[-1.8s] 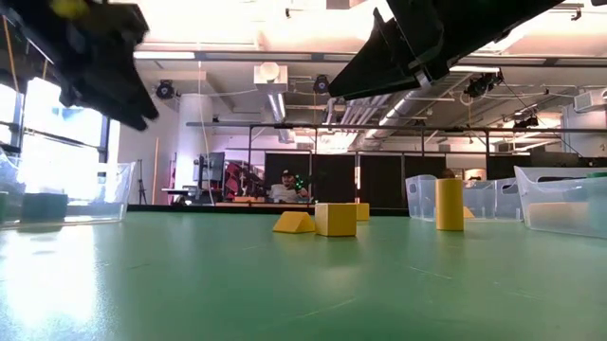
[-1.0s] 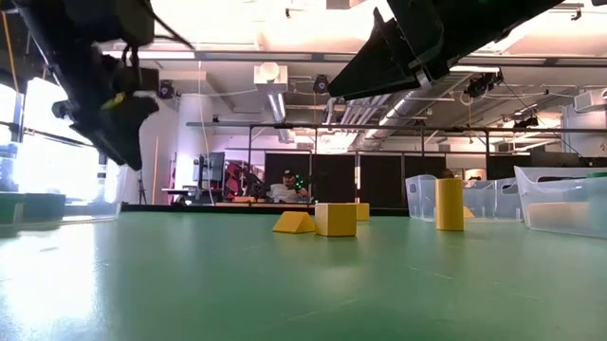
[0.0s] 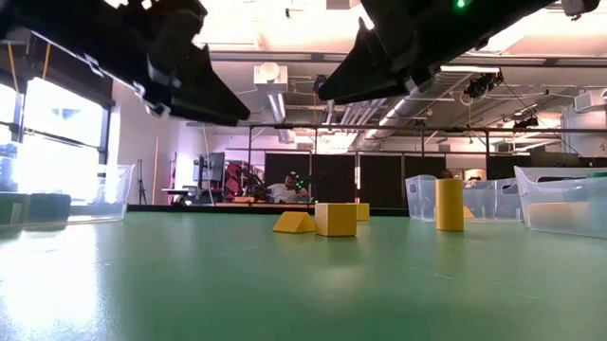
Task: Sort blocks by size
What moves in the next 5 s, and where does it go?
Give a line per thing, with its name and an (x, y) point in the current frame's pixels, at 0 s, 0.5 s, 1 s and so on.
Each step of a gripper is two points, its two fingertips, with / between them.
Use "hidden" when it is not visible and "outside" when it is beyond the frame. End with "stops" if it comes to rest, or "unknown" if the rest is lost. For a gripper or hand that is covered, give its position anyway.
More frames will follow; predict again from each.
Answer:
yellow cube: (359, 211) (359, 211) (359, 211) hidden hidden (316, 211) (316, 211) (316, 211) (313, 175) (311, 139) (310, 105)
robot's left gripper: (238, 122)/(248, 117) (251, 134)/(260, 129) (251, 134)/(259, 129) (251, 134)/(260, 130) (251, 135)/(259, 131) (251, 136)/(259, 132) (251, 135)/(260, 131) (251, 136)/(260, 131) (251, 135)/(260, 131) (251, 133)/(258, 129) (262, 112)/(255, 118)
robot's right gripper: (321, 95)/(335, 100) (315, 101)/(329, 107) (316, 124)/(331, 131) (341, 188)/(354, 189) (346, 216)/(362, 213) (345, 221)/(358, 218) (335, 207)/(347, 205) (309, 197)/(326, 197) (305, 216)/(315, 215) (293, 166)/(301, 167) (313, 103)/(312, 112)

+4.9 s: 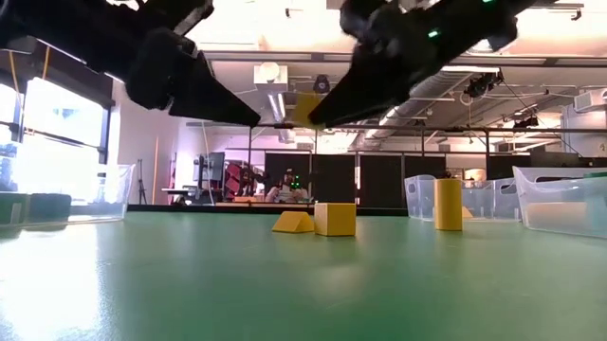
yellow cube: (309, 110) (313, 83) (312, 72) (309, 71) (305, 70) (237, 74) (174, 96) (143, 143) (112, 189) (100, 207) (100, 207)
robot's left gripper: (255, 117)/(257, 120) (284, 32)/(264, 61) (296, 26)/(282, 68) (343, 54)/(332, 100) (330, 71)/(325, 94) (283, 82)/(281, 93) (143, 117)/(144, 118) (89, 168)/(95, 171) (87, 168)/(99, 173) (123, 115)/(132, 110) (188, 92)/(190, 76)
robot's right gripper: (311, 120)/(313, 125) (324, 94)/(320, 108) (308, 72)/(304, 88) (309, 62)/(304, 80) (308, 73)/(304, 90) (309, 115)/(315, 134) (309, 114)/(315, 133) (309, 114)/(315, 133) (309, 114)/(315, 133) (300, 128)/(307, 145) (296, 109)/(306, 125)

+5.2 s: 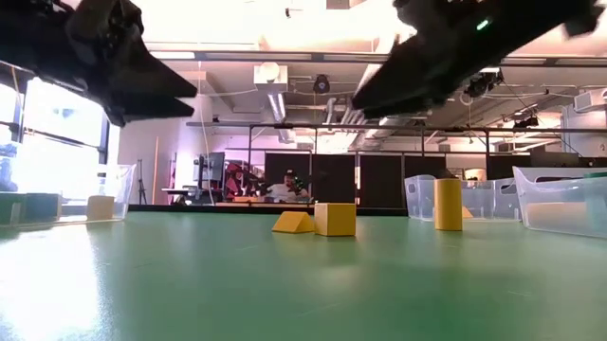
yellow cylinder: (449, 205) (449, 205) (454, 205) (441, 205) (434, 205) (432, 205) (436, 205) (496, 145) (541, 100) hidden hidden
robot's left gripper: (193, 110)/(196, 93) (214, 123)/(218, 107) (220, 136)/(223, 120) (221, 136)/(223, 119) (221, 135)/(223, 119) (221, 135)/(223, 119) (221, 135)/(223, 120) (221, 135)/(223, 119) (221, 136)/(223, 119) (222, 136)/(225, 120) (225, 133)/(228, 116)
robot's right gripper: (349, 106)/(361, 116) (423, 161)/(435, 160) (441, 187)/(457, 184) (441, 188)/(450, 187) (447, 168)/(448, 168) (416, 168)/(431, 173) (422, 192)/(435, 195) (436, 163)/(444, 165) (599, 73)/(603, 79) outside outside

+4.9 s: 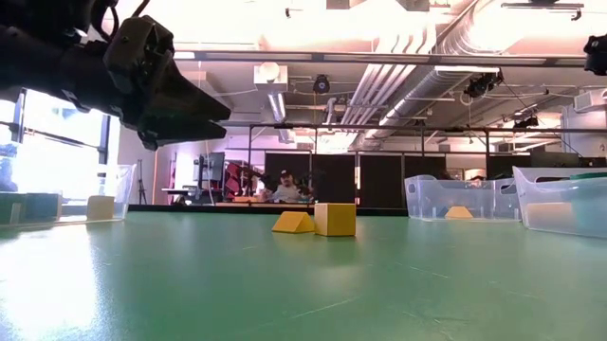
robot's right gripper: outside outside (579, 110)/(591, 117) outside outside outside outside outside outside outside (524, 170)/(509, 178)

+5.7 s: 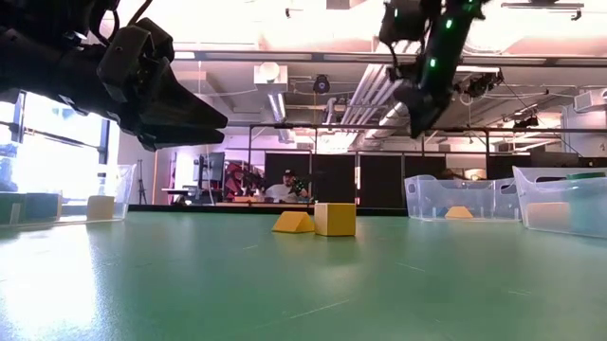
yellow triangular block: hidden (456, 180) (472, 188) (469, 210) stops
yellow cube: (336, 219) (336, 219) (336, 219) (336, 219) (336, 219) (336, 219) (336, 219) (338, 219) (342, 220) (341, 218) (322, 178)
robot's left gripper: (223, 138)/(225, 124) (223, 138)/(225, 124) (223, 138)/(225, 124) (222, 138)/(225, 123) (222, 138)/(226, 123) (223, 138)/(226, 123) (223, 138)/(226, 123) (222, 138)/(226, 123) (222, 139)/(226, 124) (225, 136)/(229, 121) (232, 106)/(222, 103)
robot's right gripper: (413, 137)/(420, 133) (445, 180)/(455, 176) (468, 192)/(478, 185) (472, 177)/(479, 163) (459, 134)/(467, 125) (410, 74)/(426, 78) (390, 110)/(411, 113) (319, 145)/(322, 139) (332, 215)/(332, 212) (338, 219)/(340, 223) (305, 189)/(308, 195)

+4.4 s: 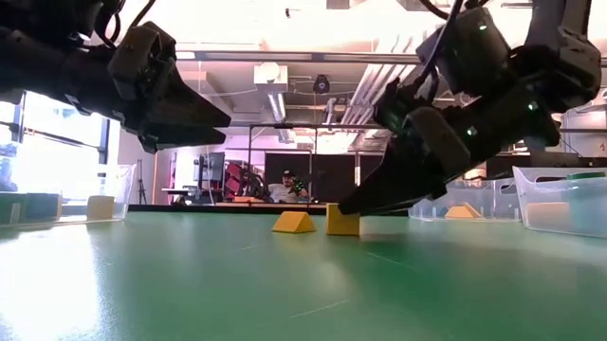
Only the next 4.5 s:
yellow cube: (342, 219) (329, 198) (300, 117) (275, 109) (209, 127) (144, 145) (89, 163) (80, 180) (72, 197) (66, 207)
robot's left gripper: (224, 138)/(228, 123) (228, 123)/(224, 111) (266, 49)/(246, 79) (309, 94)/(296, 130) (298, 113)/(292, 127) (211, 119)/(208, 130) (89, 171)/(93, 175) (88, 172)/(99, 176) (185, 97)/(189, 89) (223, 122)/(230, 120)
robot's right gripper: (341, 211)/(343, 216) (314, 211)/(317, 214) (286, 102)/(283, 119) (271, 102)/(269, 119) (275, 115)/(272, 139) (292, 181)/(295, 199) (290, 181)/(295, 197) (290, 181)/(295, 197) (284, 172)/(292, 183) (276, 155)/(282, 158)

